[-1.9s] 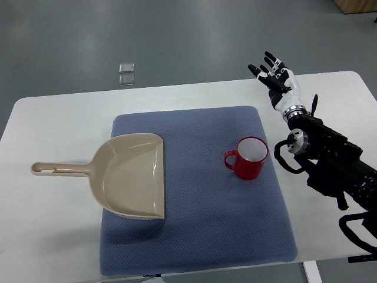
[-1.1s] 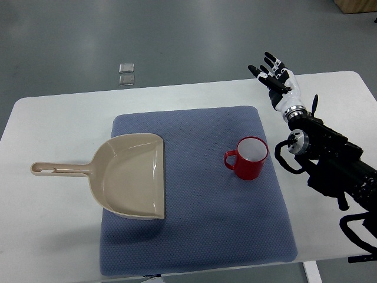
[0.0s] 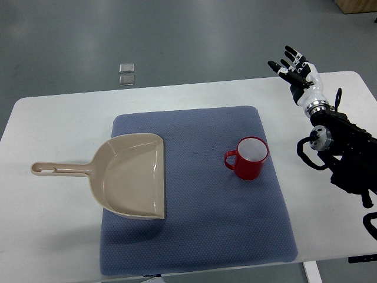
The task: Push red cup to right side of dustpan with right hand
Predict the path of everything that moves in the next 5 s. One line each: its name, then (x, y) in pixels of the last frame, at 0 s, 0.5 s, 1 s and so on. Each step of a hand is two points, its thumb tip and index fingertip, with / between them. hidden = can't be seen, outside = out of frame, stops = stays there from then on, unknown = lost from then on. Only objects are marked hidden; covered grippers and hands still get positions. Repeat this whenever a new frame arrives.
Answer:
right robot hand: (269, 62)/(286, 47) (295, 86)/(309, 64) (316, 121)/(322, 96) (319, 135)/(325, 110) (309, 140)/(315, 114) (298, 143)/(303, 117) (286, 147)/(291, 121) (267, 149)/(273, 119) (261, 152)/(267, 123) (266, 144)/(274, 115) (256, 151)/(261, 118)

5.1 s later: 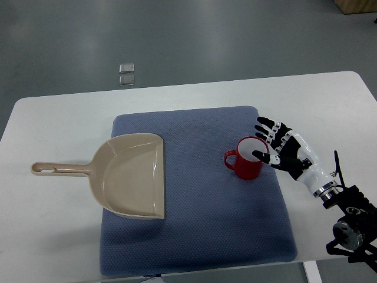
red cup: (249, 158) (249, 158) (249, 158) (249, 158) (249, 158) (243, 160) (235, 163) (227, 166) (226, 166) (223, 166) (220, 167)
right robot hand: (253, 153)/(258, 119) (250, 156)/(255, 121) (246, 158)/(252, 123) (243, 161)/(249, 126) (239, 164)/(246, 128) (231, 168)/(238, 132) (222, 172)/(229, 135) (213, 177)/(220, 139) (213, 177)/(219, 140) (207, 173)/(214, 137) (203, 176)/(210, 140)

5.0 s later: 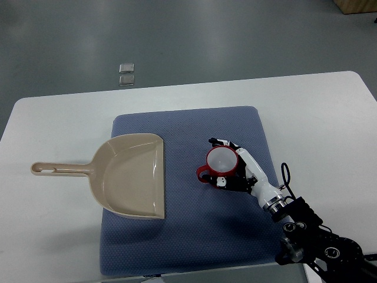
red cup: (220, 167) (209, 169) (196, 171) (190, 175) (188, 179) (187, 183) (184, 185) (180, 186) (176, 188) stops
right robot hand: (203, 176)/(210, 140) (194, 179)/(200, 142) (182, 181)/(187, 143) (176, 186)/(181, 147) (174, 191)/(177, 152) (171, 196)/(174, 158) (168, 200)/(170, 160) (164, 202)/(165, 162) (161, 205)/(161, 164) (160, 203)/(160, 162) (161, 200)/(160, 160)

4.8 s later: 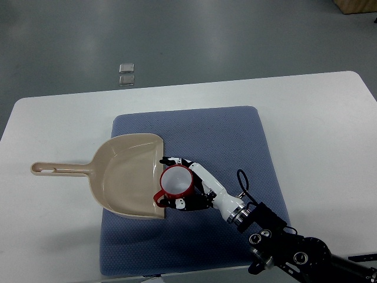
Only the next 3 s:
right robot hand: (161, 202)/(160, 161) (160, 198)/(161, 158) (162, 188)/(164, 148) (164, 178)/(166, 138) (165, 172)/(169, 131) (178, 143)/(187, 105) (208, 111)/(223, 80)

